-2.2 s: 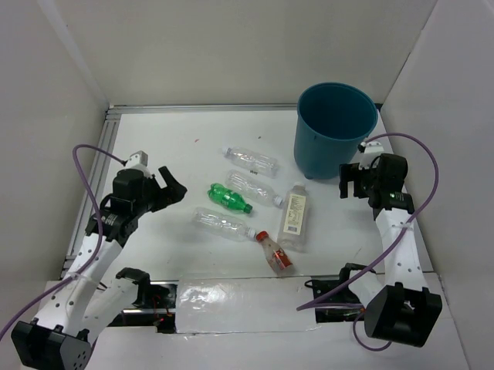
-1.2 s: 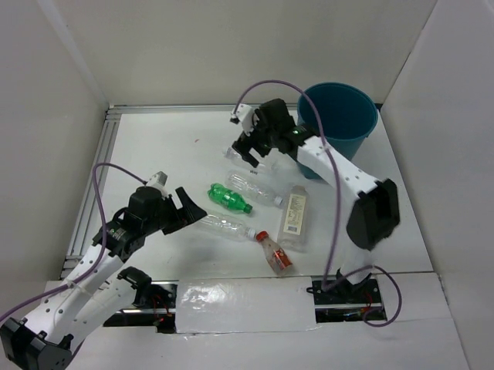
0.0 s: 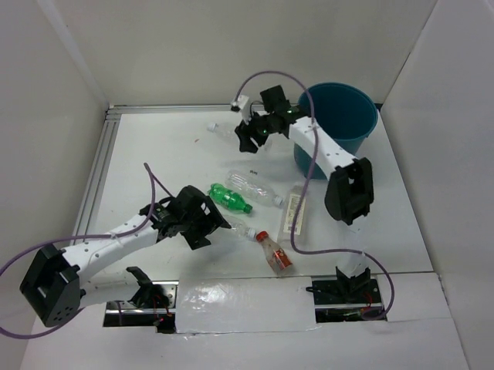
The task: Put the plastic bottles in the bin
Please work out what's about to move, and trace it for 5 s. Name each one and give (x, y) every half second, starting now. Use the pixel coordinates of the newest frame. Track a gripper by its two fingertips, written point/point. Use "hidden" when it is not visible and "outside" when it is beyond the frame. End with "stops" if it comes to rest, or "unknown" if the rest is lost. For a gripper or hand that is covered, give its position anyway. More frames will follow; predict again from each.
clear bottle with white cap: (239, 136) (313, 81) (328, 119) (328, 131) (329, 140) hidden hidden hidden hidden (329, 140) (329, 139)
clear bottle with white cap: (223, 224) (223, 224) (225, 223) (222, 230) (220, 230) (250, 166) (299, 97) (316, 106) (316, 120) (323, 132) hidden
robot's left gripper: (210, 242)/(229, 226) (214, 242)/(229, 221) (218, 239)/(231, 217) (225, 234)/(236, 214) (216, 244)/(228, 232) (251, 136)/(267, 131) (297, 100)/(312, 94) (309, 103)/(332, 97) (270, 92)/(296, 88) (253, 130)/(278, 129) (211, 198)/(233, 195)
robot's right gripper: (240, 150)/(247, 137) (304, 75)/(320, 63) (314, 110)/(332, 100) (319, 134)/(335, 119) (318, 174)/(329, 156) (314, 198)/(321, 187) (311, 205)/(319, 191) (306, 209)/(316, 195) (288, 203)/(305, 194) (291, 198)/(311, 192) (285, 201)/(308, 199)

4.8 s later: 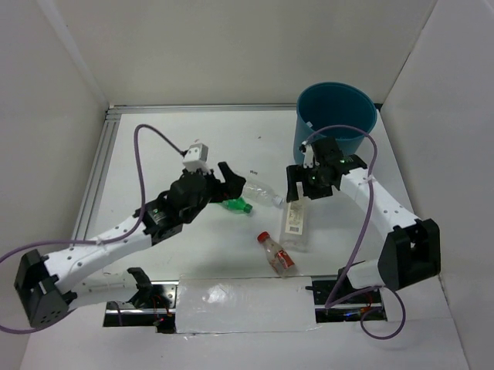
large square bottle with pale label: (295, 217) (290, 208) (286, 200) (289, 131) (336, 88) (331, 122) stops
green bottle: (229, 198) (229, 198) (229, 198) (229, 198) (229, 198) (228, 198) (234, 191) (283, 94) (321, 100) hidden hidden
robot's left gripper: (220, 180)/(243, 178) (207, 220)/(229, 215) (211, 228)/(233, 220) (228, 207)/(247, 191) (211, 209)/(228, 191) (220, 209)/(236, 193) (224, 203)/(241, 195) (285, 96)/(303, 89) (313, 102)/(335, 98) (300, 105)/(324, 103) (202, 172)/(226, 169)
robot's right gripper: (288, 200)/(310, 198) (279, 209)/(301, 205) (273, 206)/(293, 196) (275, 133)/(292, 113) (330, 78)/(356, 67) (323, 115)/(343, 96) (314, 157)/(314, 157) (315, 200)/(322, 187) (311, 227)/(315, 204) (291, 238)/(292, 216) (259, 253)/(266, 236)

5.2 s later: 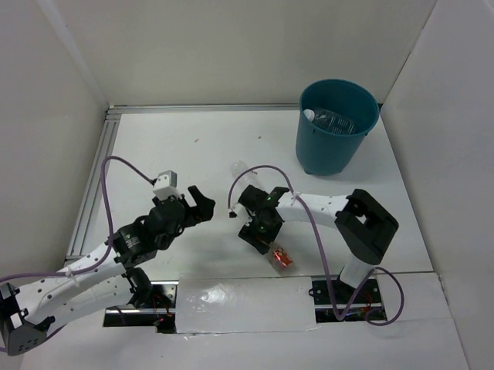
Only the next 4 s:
small bottle with red cap and label: (275, 254) (283, 176) (315, 109) (345, 99) (352, 114) (352, 115) stops
clear bottle with blue-white cap: (252, 187) (252, 187) (252, 186) (253, 186) (254, 184) (274, 148) (315, 98) (328, 102) (329, 118)
robot's left gripper: (190, 206)/(213, 200) (198, 218)/(220, 207) (225, 198)/(244, 184) (239, 193)/(260, 181) (242, 197)/(257, 191) (274, 161)/(291, 159) (327, 83)/(343, 81) (319, 98)/(335, 95) (317, 97)/(340, 94)
robot's right gripper: (262, 253)/(270, 238) (254, 213)/(259, 204) (326, 70)/(340, 62) (335, 89)/(361, 80) (347, 99)/(373, 88) (364, 136)/(364, 136) (350, 175)/(350, 175) (344, 190)/(344, 190) (336, 198)/(349, 188)

